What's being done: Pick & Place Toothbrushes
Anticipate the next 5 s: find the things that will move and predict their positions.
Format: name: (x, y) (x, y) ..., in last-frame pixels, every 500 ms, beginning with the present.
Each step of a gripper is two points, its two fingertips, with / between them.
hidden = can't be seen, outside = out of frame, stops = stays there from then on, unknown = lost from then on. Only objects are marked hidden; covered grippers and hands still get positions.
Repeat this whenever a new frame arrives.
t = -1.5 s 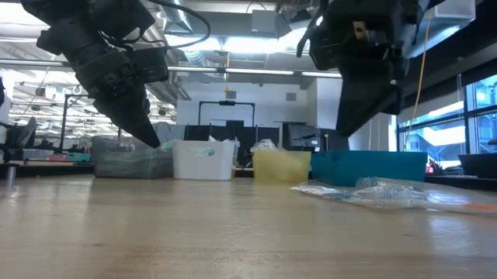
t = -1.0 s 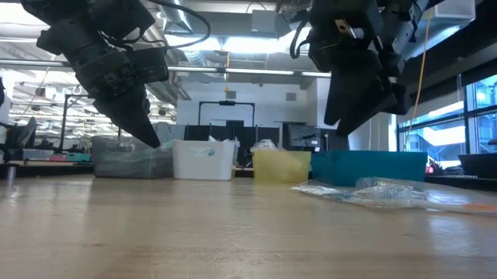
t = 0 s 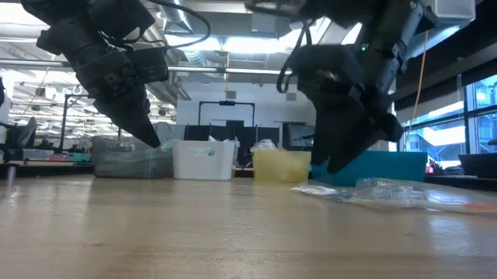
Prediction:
wrapped blue toothbrush: (354, 194) (350, 193) (346, 192) (336, 190) (323, 166) (329, 146) (350, 131) (358, 138) (333, 119) (317, 92) (299, 73)
robot's left gripper: (157, 146)/(157, 146) (158, 146)/(158, 146) (157, 146)/(157, 146) (157, 146)/(157, 146) (157, 147)/(156, 146) (171, 140)/(171, 136) (175, 137)/(175, 132) (181, 132)/(181, 126) (204, 113)/(204, 106) (235, 101)/(238, 91) (247, 74)/(248, 59)
robot's right gripper: (315, 161)/(329, 170) (321, 192)/(339, 197) (321, 192)/(329, 194) (313, 189)/(316, 189) (304, 166)/(305, 166) (307, 142)/(308, 143) (337, 124)/(338, 124) (346, 136)/(346, 136) (318, 113)/(318, 114) (305, 89)/(305, 90) (290, 60)/(290, 61)

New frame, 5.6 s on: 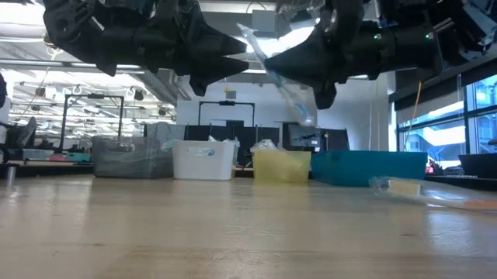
wrapped blue toothbrush: (276, 77) (259, 78) (256, 78) (248, 79) (235, 80) (219, 80) (207, 91) (214, 122) (215, 139) (216, 148) (218, 151)
robot's left gripper: (248, 65)/(247, 49) (248, 65)/(247, 49) (248, 56)/(248, 50) (248, 52)/(247, 50) (231, 66)/(231, 65) (221, 65)/(221, 64) (211, 77)/(212, 76) (221, 107)/(222, 107) (222, 128)/(223, 127) (215, 137)/(219, 136) (214, 133)/(222, 130)
robot's right gripper: (268, 66)/(268, 67) (251, 68)/(251, 69) (248, 68)/(248, 69) (248, 63)/(251, 73) (266, 72)/(271, 91) (270, 84)/(274, 99) (271, 85)/(274, 98) (271, 86)/(274, 97) (271, 85)/(274, 98) (272, 89)/(276, 101) (273, 85)/(276, 96)

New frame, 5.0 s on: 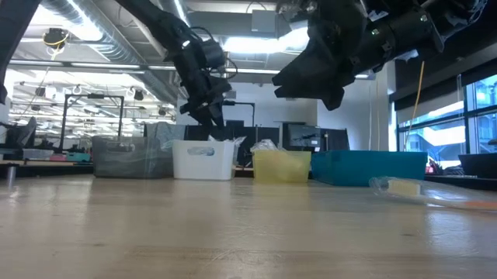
wrapped orange toothbrush: (444, 196) (444, 196) (444, 196) (444, 196) (445, 196) (447, 196) (451, 196) (451, 195) (426, 187) (360, 166) (294, 145)
robot's left gripper: (214, 133)/(222, 130) (204, 115)/(211, 111) (199, 117)/(204, 113) (200, 125)/(203, 118) (200, 122)/(199, 114) (199, 120)/(197, 111) (199, 120)/(197, 111) (198, 121)/(196, 112) (197, 122)/(195, 113) (187, 127)/(183, 118) (184, 125)/(178, 116)
robot's right gripper: (273, 85)/(276, 96) (280, 70)/(280, 82) (330, 87)/(328, 97) (404, 131)/(403, 137) (446, 144)/(447, 150) (486, 185)/(489, 187) outside outside (436, 192)/(437, 193) (342, 169)/(342, 170) (274, 139)/(275, 140)

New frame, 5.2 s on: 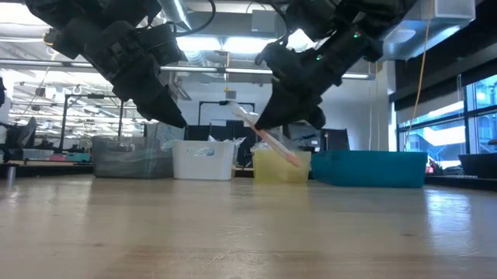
wrapped orange toothbrush: (267, 136) (264, 122) (275, 119) (283, 129) (283, 141) (282, 152) stops
robot's left gripper: (184, 125)/(178, 116) (183, 125)/(178, 116) (183, 125)/(178, 116) (183, 125)/(178, 116) (183, 125)/(178, 116) (183, 120)/(178, 111) (172, 83)/(165, 75) (154, 79)/(152, 77) (134, 75)/(134, 75) (128, 81)/(128, 81) (128, 69)/(128, 69)
robot's right gripper: (258, 129)/(259, 130) (252, 116)/(253, 117) (270, 99)/(270, 100) (280, 128)/(280, 128) (280, 144)/(281, 145) (277, 146)/(282, 148) (270, 124)/(278, 130) (274, 87)/(279, 94) (300, 95)/(303, 99) (332, 86)/(333, 90) (349, 68)/(349, 70)

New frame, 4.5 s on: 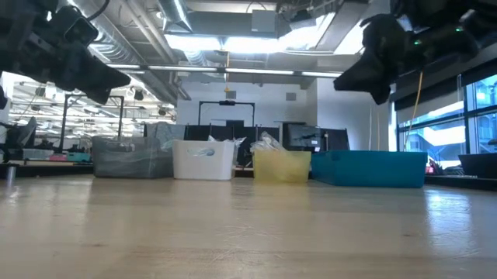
robot's left gripper: (128, 81)/(128, 81) (128, 69)/(128, 69) (127, 56)/(127, 56) (124, 49)/(124, 49) (125, 59)/(125, 59) (127, 65)/(127, 65) (127, 65)/(127, 65) (127, 61)/(127, 61) stops
robot's right gripper: (332, 86)/(333, 90) (349, 68)/(349, 70) (366, 50)/(365, 52) (379, 46)/(378, 47) (385, 64)/(383, 67) (385, 78)/(382, 82) (394, 69)/(393, 70) (391, 66)/(390, 68) stops

